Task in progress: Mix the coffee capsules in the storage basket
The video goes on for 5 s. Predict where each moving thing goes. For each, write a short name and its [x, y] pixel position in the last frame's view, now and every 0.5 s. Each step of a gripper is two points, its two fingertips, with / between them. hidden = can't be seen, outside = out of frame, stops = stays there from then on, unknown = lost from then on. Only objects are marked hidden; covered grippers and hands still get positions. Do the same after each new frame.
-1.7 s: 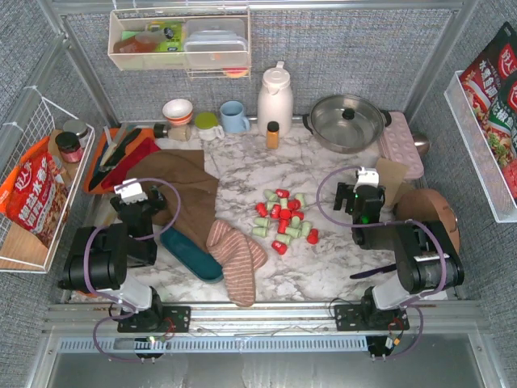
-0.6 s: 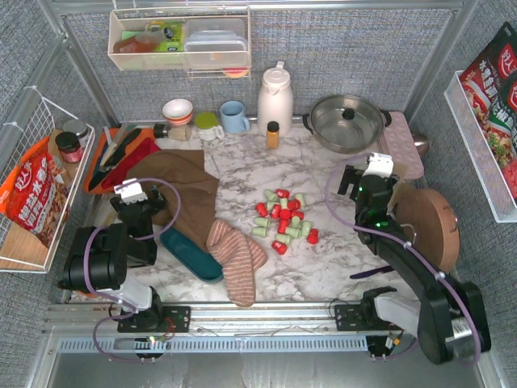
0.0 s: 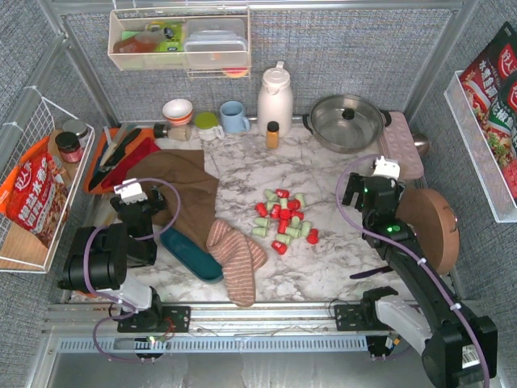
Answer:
pink striped cloth: [237, 259] [237, 259] [237, 259] [237, 259] [237, 259] [237, 259] [238, 261] [244, 230] [246, 205] [245, 204] [251, 205]
robot's left gripper: [130, 197]/[156, 189] [130, 197]/[156, 189] [120, 178]/[142, 162] [161, 205]/[178, 190] [197, 231]/[212, 222] [209, 235]/[223, 229] [218, 243]/[227, 241] [237, 209]/[237, 209] [245, 183]/[245, 183] [249, 179]/[249, 179] [245, 181]/[245, 181]
robot's right gripper: [352, 189]/[382, 195] [353, 191]/[383, 197] [345, 194]/[375, 198] [315, 198]/[343, 197] [308, 200]/[335, 197] [305, 201]/[332, 198] [304, 202]/[331, 198] [287, 206]/[311, 196] [256, 223]/[270, 201] [243, 209]/[252, 195] [249, 202]/[249, 202]

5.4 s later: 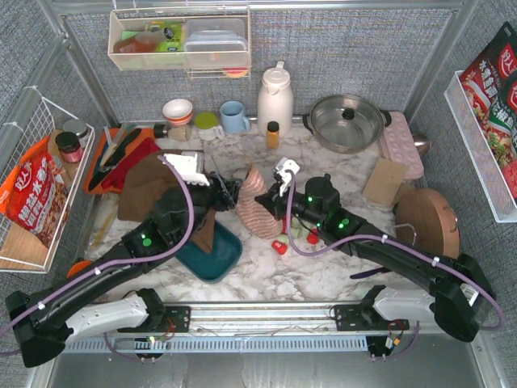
pink striped cloth: [258, 205] [295, 187] [358, 175] [373, 182] [374, 185] [380, 184] [380, 179] [378, 176] stops
robot's left gripper: [224, 178]/[241, 179] [180, 187]/[208, 180] [154, 201]/[182, 190] [158, 202]/[187, 192] [166, 202]/[196, 193] [171, 204]/[202, 197] [175, 208]/[206, 203] [178, 210]/[209, 205] [172, 216]/[202, 210] [171, 222]/[200, 212] [177, 235]/[197, 223]
robot's right gripper: [255, 197]/[255, 197] [298, 167]/[298, 167] [373, 158]/[373, 158] [386, 167]/[386, 167] [370, 164]/[390, 181] [367, 155]/[392, 171] [372, 149]/[399, 164] [364, 149]/[389, 160] [371, 139]/[398, 156] [351, 159]/[379, 170] [303, 185]/[332, 182]

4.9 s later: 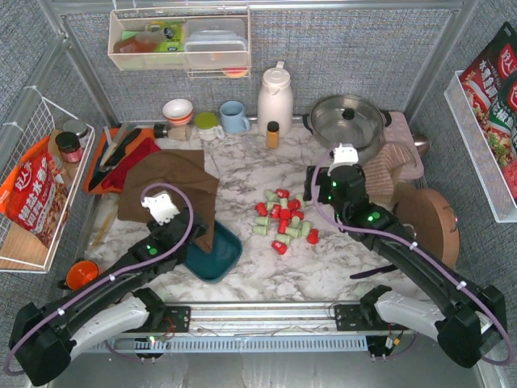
brown cloth: [172, 194] [172, 194] [172, 194] [171, 191] [160, 167] [129, 127] [121, 124] [140, 156] stops
robot's left gripper: [176, 231]/[198, 219] [177, 237]/[192, 224] [181, 228]/[188, 221] [184, 211]/[184, 211] [151, 144]/[151, 144] [86, 66]/[86, 66] [106, 76]/[106, 76] [140, 114]/[140, 114] [130, 123]/[156, 110] [164, 192]/[185, 184] [168, 221]/[190, 216]
robot's right gripper: [307, 181]/[336, 180] [295, 190]/[322, 184] [291, 193]/[318, 187] stops

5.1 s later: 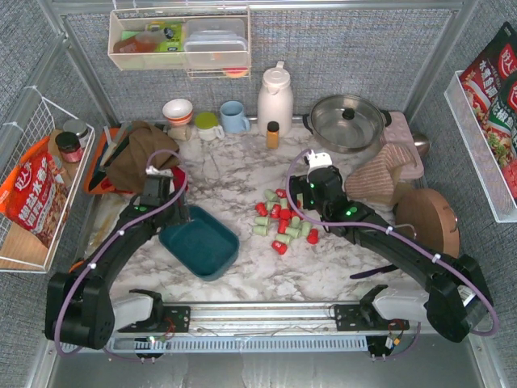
teal storage basket: [199, 242] [201, 244] [201, 244] [202, 244] [207, 223] [214, 190] [214, 195] [218, 196] stops
robot's left gripper: [168, 220]/[189, 216] [167, 209]/[182, 208] [154, 235]/[170, 225] [167, 250]/[173, 243] [176, 223]/[178, 222] [197, 158]/[199, 158] [203, 177]/[204, 177] [196, 182]/[201, 181] [179, 154]/[203, 149] [162, 164]/[188, 164] [171, 147]/[198, 151]
robot's right gripper: [291, 193]/[319, 188] [291, 193]/[319, 187] [289, 192]/[317, 186] [289, 192]/[316, 186] [288, 193]/[315, 187] [288, 194]/[315, 188] [289, 195]/[316, 189] [289, 195]/[316, 189] [284, 199]/[311, 191] [268, 226]/[284, 214] [273, 246]/[283, 237]

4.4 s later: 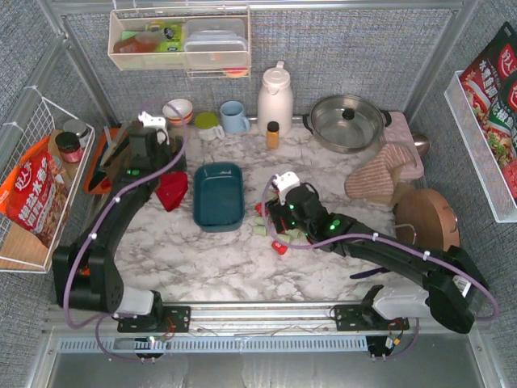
red coffee capsule: [279, 247] hidden hidden hidden hidden hidden [263, 197] [264, 196] [265, 194] [266, 192] hidden
robot's left gripper: [157, 160]/[185, 158] [167, 148]/[193, 151] [178, 149]/[204, 153] [181, 149]/[207, 155] [188, 151]/[212, 158] [228, 163]/[241, 171] [250, 178]/[260, 187] [258, 183]/[265, 191] [264, 190]/[268, 196] [261, 185]/[265, 188] [223, 170]/[230, 171]
robot's right gripper: [272, 215]/[290, 205] [272, 244]/[284, 234] [276, 250]/[285, 242] [273, 252]/[280, 244] [272, 245]/[279, 237] [269, 212]/[277, 204] [261, 202]/[268, 193] [259, 202]/[266, 193] [261, 199]/[268, 190] [258, 204]/[274, 185] [263, 206]/[282, 192]

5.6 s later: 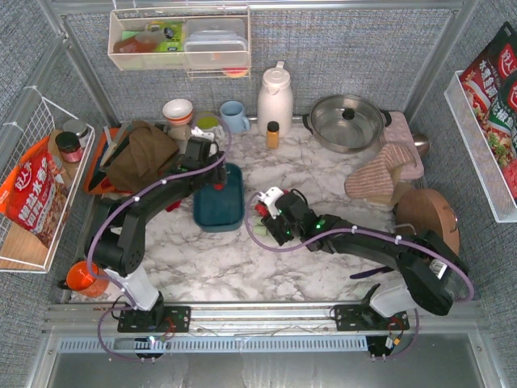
pale green coffee capsule: hidden hidden hidden hidden [270, 202] [271, 201] [270, 194] [257, 180] hidden hidden [207, 185]
robot's left gripper: [209, 177]/[227, 176] [206, 169]/[230, 169] [211, 167]/[235, 168] [221, 168]/[243, 171] [258, 183]/[268, 191] [269, 193]/[273, 199] [270, 193]/[270, 193] [236, 172]/[239, 173] [208, 176]/[214, 176] [205, 178]/[211, 178] [201, 176]/[216, 175]
robot's right gripper: [273, 232]/[284, 221] [274, 238]/[283, 229] [275, 241]/[281, 233] [272, 233]/[278, 224] [266, 208]/[273, 198] [267, 203]/[274, 193] [264, 204]/[277, 188] [271, 198]/[290, 182] [261, 221]/[271, 207] [259, 234]/[265, 222] [261, 238]/[265, 228]

